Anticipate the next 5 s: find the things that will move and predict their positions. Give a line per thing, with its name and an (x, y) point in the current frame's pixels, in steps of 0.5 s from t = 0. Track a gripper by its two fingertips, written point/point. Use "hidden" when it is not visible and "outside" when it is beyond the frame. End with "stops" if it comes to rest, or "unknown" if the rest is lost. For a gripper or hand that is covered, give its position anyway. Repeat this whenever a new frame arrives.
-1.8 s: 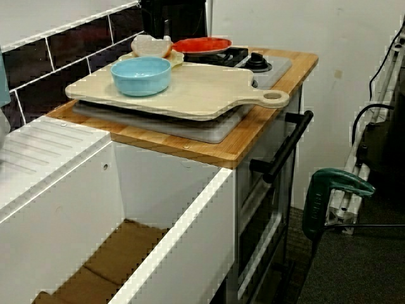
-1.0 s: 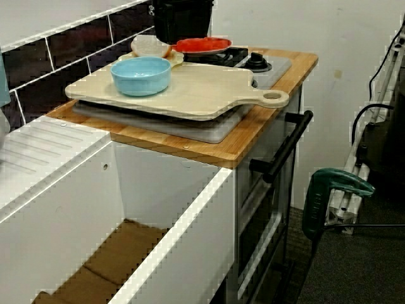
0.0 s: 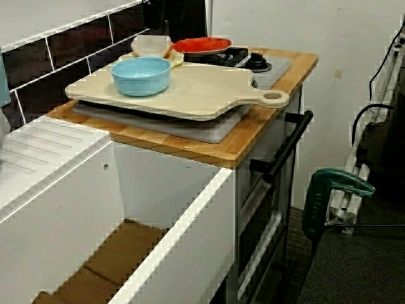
white and orange toy sushi: (152, 47) (150, 46) (148, 44) (148, 45) (148, 45) (156, 36) (171, 19) (184, 6) (194, 7) (204, 7) (207, 15)
black robot gripper: (154, 30)/(175, 23) (153, 40)/(172, 30) (151, 49)/(168, 37) (152, 50)/(166, 40) (153, 52)/(164, 43) (161, 43)/(170, 36) (173, 27)/(182, 22) (185, 15)/(194, 11) (193, 16)/(205, 11) (202, 17)/(216, 12) (203, 22)/(221, 15)

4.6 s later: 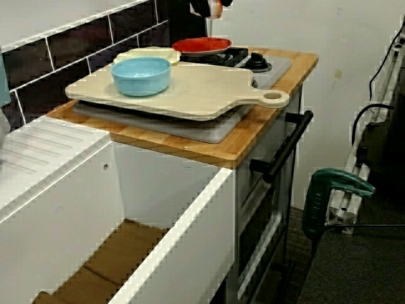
white and orange toy sushi: (206, 8) (208, 17) (209, 26) (210, 35) (211, 37) stops
black robot gripper: (204, 17)/(218, 12) (203, 23)/(221, 16) (203, 29)/(224, 19) (203, 35)/(227, 23) (200, 34)/(224, 21) (196, 31)/(221, 19) (187, 31)/(212, 19) (170, 36)/(196, 24) (152, 41)/(180, 30) (141, 52)/(170, 40) (134, 57)/(165, 44)

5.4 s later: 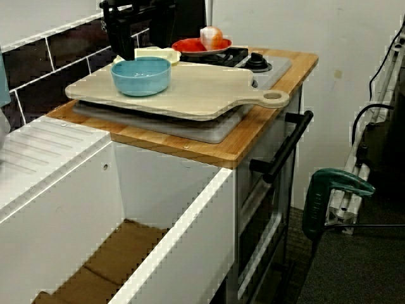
light blue bowl: (141, 76) (141, 76) (142, 75) (146, 72) (159, 67) (174, 63) (183, 65) (196, 67) (206, 69) stops
black robot gripper: (128, 60)/(161, 48) (136, 71)/(173, 61) (146, 78)/(186, 71) (159, 78)/(198, 77) (173, 72)/(212, 73) (188, 66)/(226, 68) (200, 63)/(238, 60) (212, 65)/(250, 60) (216, 65)/(253, 59) (208, 57)/(244, 51) (199, 49)/(234, 42)

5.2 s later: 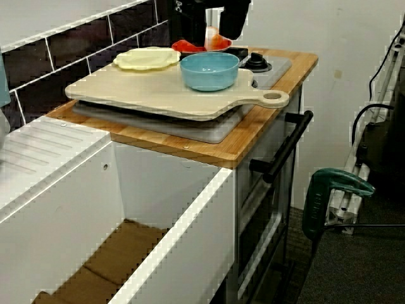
light blue bowl: (209, 71) (209, 71) (209, 71) (209, 71) (206, 74) (200, 79) (181, 84) (164, 108) (147, 146) (134, 221) (131, 236)
black robot gripper: (196, 46)/(230, 39) (189, 62)/(222, 49) (182, 78)/(213, 60) (175, 93)/(204, 70) (167, 99)/(196, 75) (156, 104)/(187, 80) (137, 111)/(168, 85) (120, 120)/(152, 95) (104, 131)/(137, 108) (97, 134)/(131, 111) (112, 106)/(147, 86)

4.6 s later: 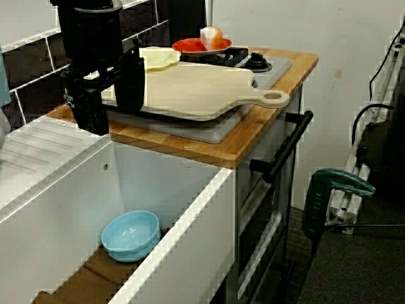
black robot gripper: (96, 135)/(130, 112) (116, 99)/(151, 80) (131, 69)/(166, 54) (142, 48)/(176, 36) (153, 27)/(185, 18) (166, 24)/(197, 16) (179, 21)/(209, 14) (192, 18)/(221, 12) (195, 24)/(224, 19) (195, 32)/(224, 28) (196, 37)/(225, 34)

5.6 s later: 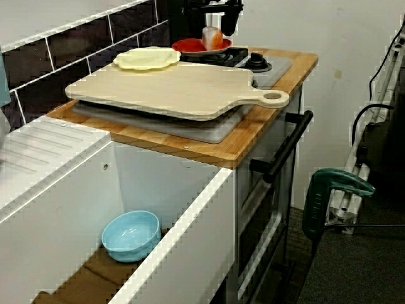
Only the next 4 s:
white and orange toy sushi: (213, 39) (213, 39) (213, 39) (213, 38) (214, 38) (213, 31) (201, 22) (178, 19) (155, 16)
black robot gripper: (199, 39)/(227, 35) (199, 39)/(227, 35) (199, 39)/(227, 35) (201, 39)/(226, 36) (202, 40)/(225, 37) (201, 33)/(222, 29) (189, 24)/(211, 19) (165, 21)/(187, 16) (142, 18)/(163, 12)

